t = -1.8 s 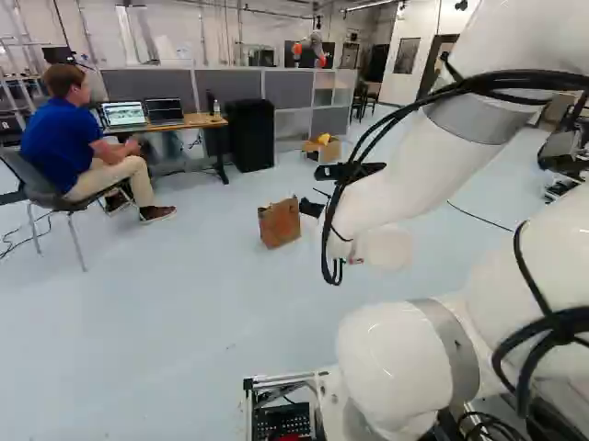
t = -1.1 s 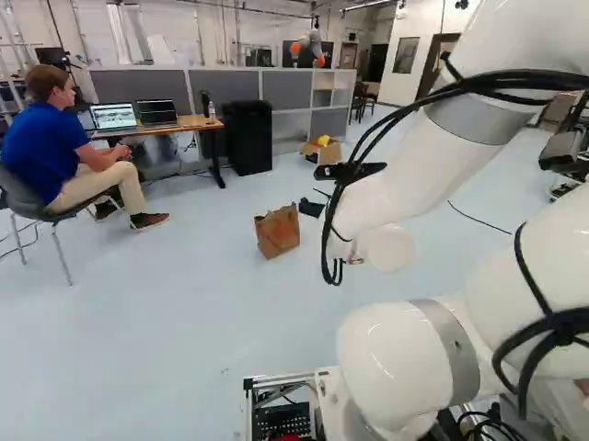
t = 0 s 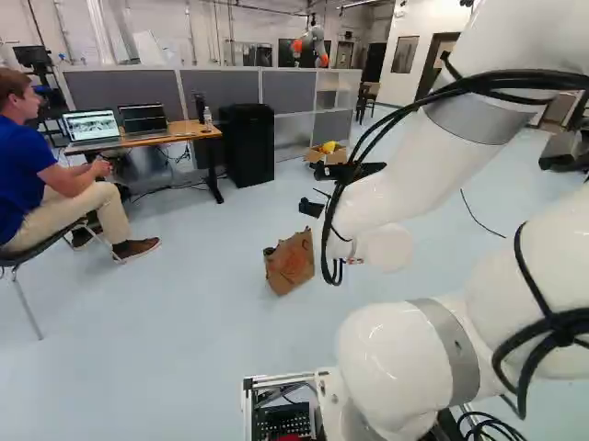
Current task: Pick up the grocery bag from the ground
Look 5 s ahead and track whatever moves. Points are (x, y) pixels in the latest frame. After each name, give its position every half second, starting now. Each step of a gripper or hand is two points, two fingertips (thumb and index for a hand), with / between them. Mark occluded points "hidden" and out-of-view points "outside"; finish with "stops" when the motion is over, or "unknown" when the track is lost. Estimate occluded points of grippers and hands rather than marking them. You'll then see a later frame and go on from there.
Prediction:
brown paper grocery bag: (290, 262) (297, 284) (303, 307) stops
black two-finger gripper: (301, 206)/(354, 208) (301, 206)/(354, 208) (300, 205)/(354, 207) (299, 203)/(352, 205) (295, 196)/(345, 198) (287, 200)/(333, 200) (285, 226)/(329, 223) (288, 251)/(327, 247) (288, 269)/(325, 265) (288, 280)/(323, 277) (288, 286)/(322, 291)
seated person's hand: (105, 162)/(111, 168) (90, 172)/(97, 179) (74, 184)/(81, 191) stops

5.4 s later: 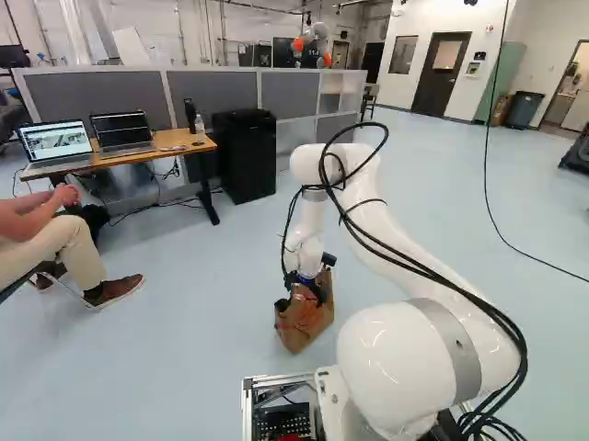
brown paper grocery bag: (305, 311) (305, 312) (306, 311) (307, 305) (309, 296) (311, 285) (313, 275) (315, 266) (317, 261) (319, 255) (320, 248)
black two-finger gripper: (288, 290)/(320, 304) (293, 300)/(313, 309) (300, 302)/(306, 305) (302, 292)/(307, 294) (303, 281)/(309, 284) (306, 271)/(312, 274) (309, 259)/(314, 262) (310, 249)/(316, 251) (310, 243)/(316, 245) (311, 237)/(317, 240) (313, 231)/(319, 234)

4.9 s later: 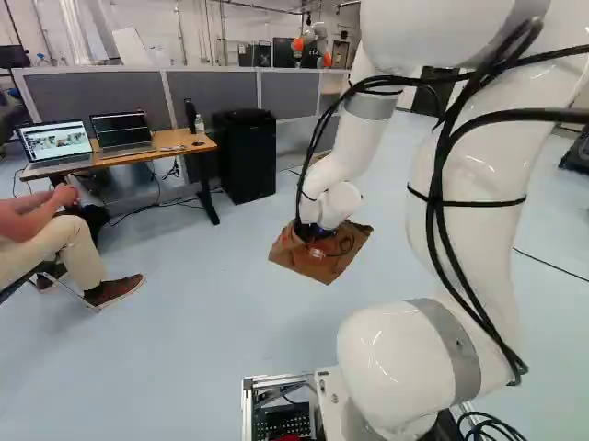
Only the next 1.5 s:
brown paper grocery bag: (320, 251) (318, 237) (315, 223) (313, 209)
black two-finger gripper: (312, 233)/(318, 236) (318, 222)/(323, 224) (323, 210)/(329, 212) (329, 198)/(334, 200)

